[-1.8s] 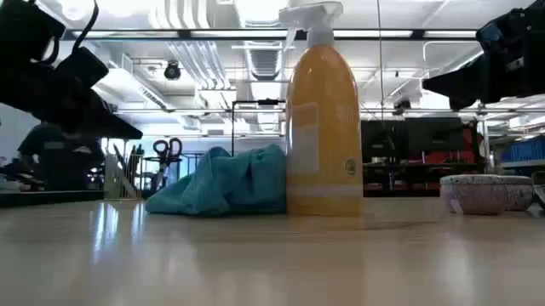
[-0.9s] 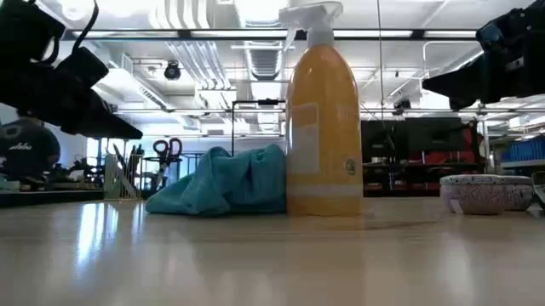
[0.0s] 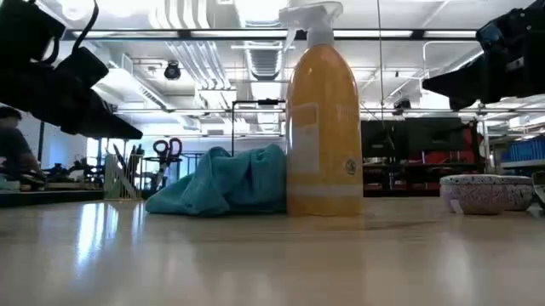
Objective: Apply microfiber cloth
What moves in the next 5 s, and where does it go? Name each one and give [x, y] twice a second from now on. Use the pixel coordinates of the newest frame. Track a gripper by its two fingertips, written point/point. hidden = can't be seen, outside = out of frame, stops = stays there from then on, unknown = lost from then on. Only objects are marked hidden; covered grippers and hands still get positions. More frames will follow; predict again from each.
left gripper: [142, 134]/[139, 138] [142, 134]/[139, 138] [142, 134]/[139, 138] [142, 134]/[139, 138] [147, 94]/[143, 97] [127, 46]/[122, 53] [92, 10]/[87, 22] outside outside outside outside
right gripper: [422, 82]/[423, 87] [422, 71]/[423, 76] [432, 57]/[433, 62] [438, 48]/[439, 53] [424, 57]/[426, 62] [414, 71]/[415, 76] [411, 91]/[413, 97] [413, 104]/[415, 109] stops

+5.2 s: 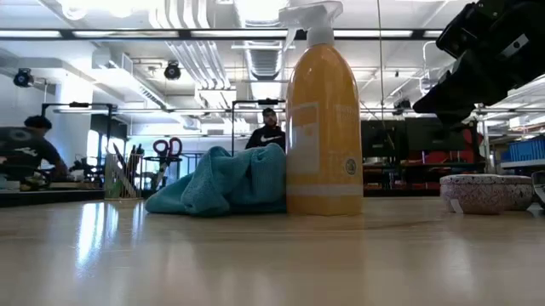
orange spray bottle: [323, 119] [323, 119] [323, 119] [323, 119] [323, 119] [320, 119] [308, 117] stops
phone in pink case: hidden hidden hidden hidden [17, 220] [21, 220] [41, 222] [51, 225] [60, 228] [66, 219] [76, 179]
left gripper: outside outside outside outside outside outside outside [4, 212]/[0, 219] [32, 214]/[0, 221] [69, 214]/[23, 223] [78, 218]/[37, 232]
right gripper: [413, 105]/[415, 110] [413, 105]/[415, 110] [413, 105]/[415, 110] [402, 72]/[403, 77] [382, 37]/[383, 43] [337, 33]/[339, 39] [283, 31]/[285, 38] [227, 106]/[233, 118] [133, 167]/[144, 194] [111, 181]/[141, 221] [96, 145]/[111, 177]

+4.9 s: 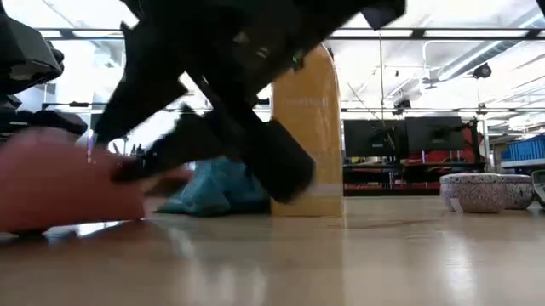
orange spray bottle: [307, 116] [307, 116] [307, 116] [307, 116] [306, 116] [306, 116] [305, 116] [308, 116] [312, 116] [317, 116] [318, 116]
phone in pink case: [72, 181] [89, 172] [144, 61] [182, 11] [200, 5] [204, 7] [209, 9] [205, 16] [196, 26] [186, 36] [206, 73]
left gripper: [78, 218]/[32, 233] [78, 219]/[58, 229] [70, 92]/[61, 99] outside outside outside outside outside outside [213, 0]/[220, 0] [233, 34]/[238, 32]
right gripper: [94, 141]/[112, 177] [104, 162]/[107, 180] outside outside outside outside outside outside outside outside outside

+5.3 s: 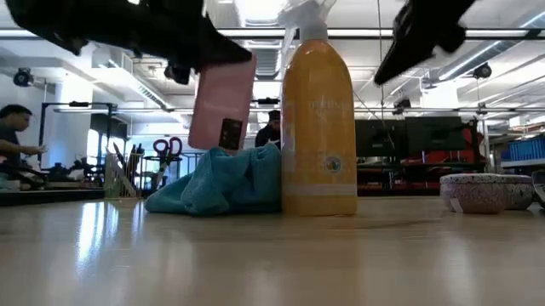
orange spray bottle: [318, 116] [307, 116] [261, 102] [260, 101] [250, 99] [238, 99] [235, 98] [231, 96] stops
phone in pink case: [222, 99] [227, 98] [225, 81] [224, 79] [221, 61] [219, 56] [216, 50] [209, 47] [204, 44] [199, 41] [193, 31]
left gripper: [249, 59]/[252, 55] [251, 58]/[255, 55] [252, 36]/[255, 32] [251, 33]/[255, 30] [249, 14]/[252, 10] [248, 8]/[251, 4] [244, 2]/[247, 0] [237, 0]/[241, 0] [232, 0]/[235, 0] [227, 0]/[230, 0] [218, 0]/[221, 0]
right gripper: [375, 80]/[378, 84] [332, 97]/[338, 110] [307, 106]/[311, 112] [288, 33]/[293, 39] outside outside [237, 0]/[242, 0] [226, 0]/[231, 0] [222, 0]/[227, 0] [218, 0]/[223, 0] [216, 0]/[221, 0]

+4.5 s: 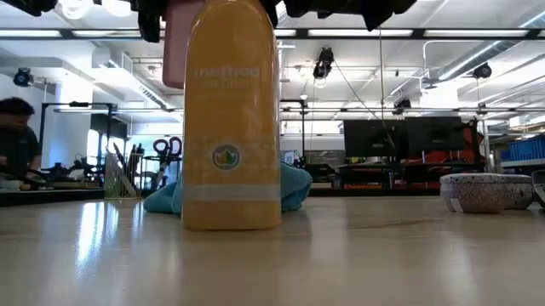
orange spray bottle: [232, 96] [228, 98] [228, 99] [231, 96] [236, 93] [237, 92] [236, 92] [231, 95] [225, 99] [236, 104] [270, 111]
phone in pink case: [199, 41] [193, 31] [196, 15] [194, 18] [200, 35] [208, 36] [209, 29] [210, 20] [212, 12] [206, 19] [190, 49]
left gripper: [227, 0]/[230, 0] [218, 0]/[221, 0] outside outside [209, 34]/[207, 48] [211, 29]/[209, 43] [215, 20]/[213, 36] [217, 13]/[215, 27] [219, 5]/[217, 17] [215, 8]/[215, 18] [205, 29]/[207, 34]
right gripper: [218, 0]/[223, 0] [216, 0]/[221, 0] [216, 0]/[221, 0] [217, 0]/[222, 0] [221, 0]/[226, 0] [222, 0]/[228, 0] [221, 0]/[227, 0] [219, 0]/[224, 0] [216, 0]/[221, 0] [238, 17]/[243, 18] [295, 60]/[301, 65]

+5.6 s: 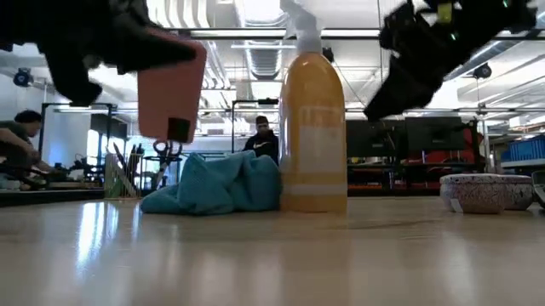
teal microfiber cloth: [218, 184] [216, 187] [215, 190] [213, 192] [213, 192] [213, 193] [214, 193] [214, 193] [213, 193] [211, 193] [209, 192]
phone in pink case: [171, 85] [203, 97] [222, 113] [223, 129] [224, 130] [226, 132] [227, 133] [227, 133] [226, 136] [212, 140] [192, 144]
left gripper: [192, 54]/[197, 53] [221, 53]/[225, 51] [241, 66]/[244, 63] [245, 86]/[248, 84] [246, 87]/[249, 85] [248, 88]/[252, 86] [250, 88]/[254, 87] [250, 88]/[253, 87] [250, 92]/[253, 91] [231, 99]/[235, 101] [204, 106]/[209, 112]
right gripper: [364, 111]/[371, 120] [371, 149]/[378, 158] [364, 161]/[370, 169] [338, 129]/[346, 139] [319, 85]/[330, 105] [309, 42]/[318, 69] [298, 0]/[305, 34] outside outside [320, 59]/[327, 62] [293, 112]/[299, 116]

